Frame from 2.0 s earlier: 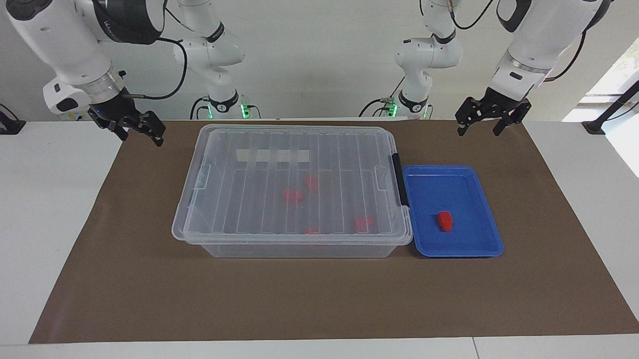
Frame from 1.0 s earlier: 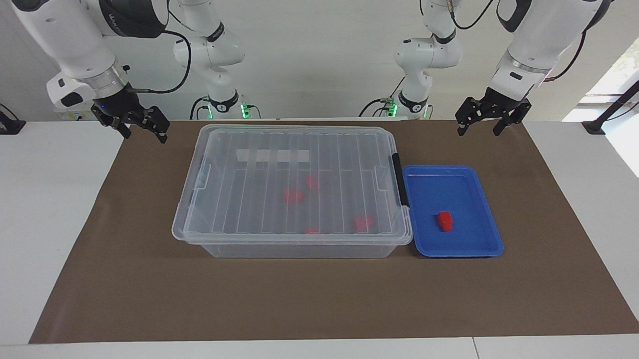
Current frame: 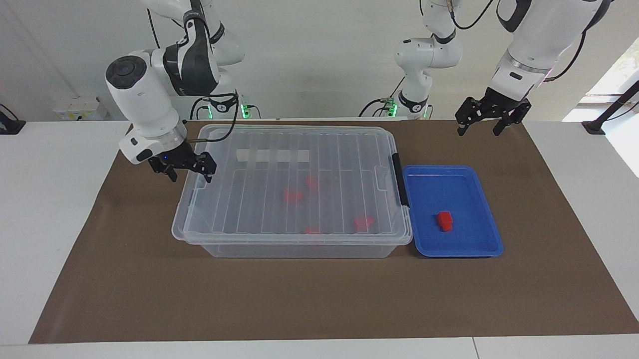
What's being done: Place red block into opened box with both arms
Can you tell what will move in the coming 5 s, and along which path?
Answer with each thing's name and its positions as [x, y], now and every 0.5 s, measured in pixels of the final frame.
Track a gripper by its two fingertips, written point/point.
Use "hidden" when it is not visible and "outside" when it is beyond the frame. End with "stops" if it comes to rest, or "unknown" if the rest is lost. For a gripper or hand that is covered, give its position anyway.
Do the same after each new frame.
clear plastic lid: [295, 177] [295, 177] [291, 177] [277, 177] [255, 177] [243, 176] [233, 175] stops
red block: [444, 221] [444, 221] [444, 221] [444, 221] [444, 221] [444, 221] [445, 221] [449, 211] [438, 189] [401, 176] [359, 183]
robot's left gripper: [464, 133]/[497, 132] [464, 133]/[497, 132] [463, 133]/[496, 132] [454, 156]/[486, 156] [439, 191]/[467, 190] [435, 217]/[461, 216] [440, 218]/[451, 217] [442, 213]/[451, 213] [448, 181]/[458, 180] [388, 168]/[398, 167] [353, 180]/[363, 179]
robot's right gripper: [176, 179]/[208, 180] [174, 179]/[205, 180] [166, 177]/[196, 177] [145, 176]/[176, 176] [126, 175]/[157, 174] [115, 173]/[146, 171] [105, 171]/[136, 169] [102, 170]/[133, 168] [101, 170]/[132, 168] [98, 168]/[130, 165] [94, 157]/[129, 154]

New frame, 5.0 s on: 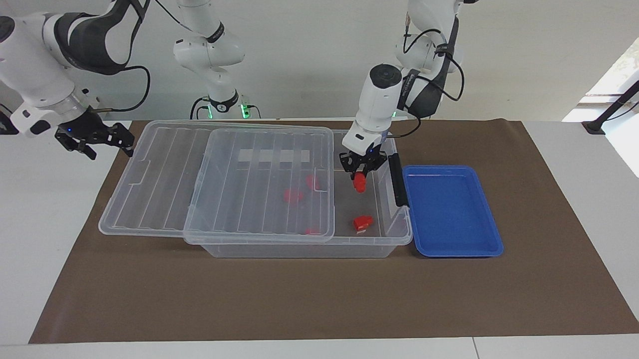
red block: [359, 182] [356, 192] [352, 194] stops
robot's left gripper: [354, 179]/[363, 178] [350, 190]/[359, 190] [340, 186]/[366, 185] [366, 158]/[395, 155] [419, 146]/[450, 144] [465, 135]/[498, 133] [468, 134]/[502, 134] stops
robot's right gripper: [94, 157]/[129, 155] [112, 150]/[147, 149] [116, 149]/[150, 148] [118, 143]/[151, 145] [117, 141]/[151, 143] [122, 140]/[157, 141] stops

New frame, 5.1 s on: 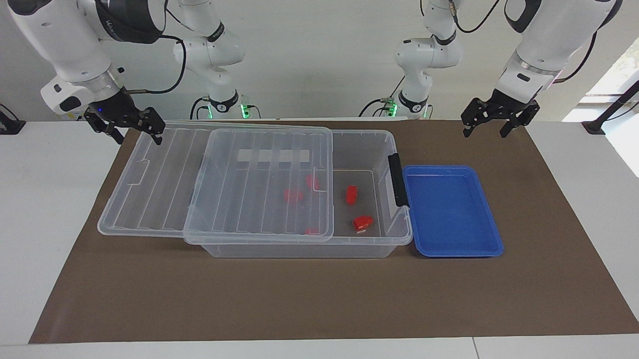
clear plastic lid: [228, 175] [228, 175] [228, 175] [228, 175] [231, 175] [242, 176] [263, 177] [280, 177] [284, 177] [289, 177] [293, 177]
robot's right gripper: [122, 141]/[158, 142] [106, 149]/[143, 148] [96, 156]/[111, 155] [106, 170]/[107, 170] [123, 177]/[123, 177] [133, 179]/[133, 179] [158, 182]/[158, 182] [173, 183]/[173, 183] [176, 183]/[177, 183] [181, 182]/[181, 183] [185, 182]/[185, 182]

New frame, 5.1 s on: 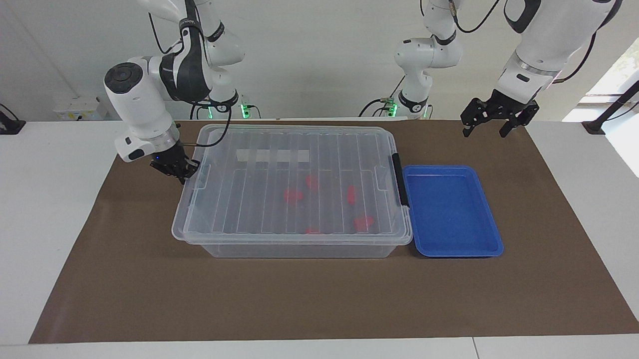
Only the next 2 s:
robot's right gripper: [185, 182]/[185, 182] [182, 177]/[183, 177] [159, 144]/[162, 145] [129, 136]/[159, 138] [125, 135]/[160, 138]

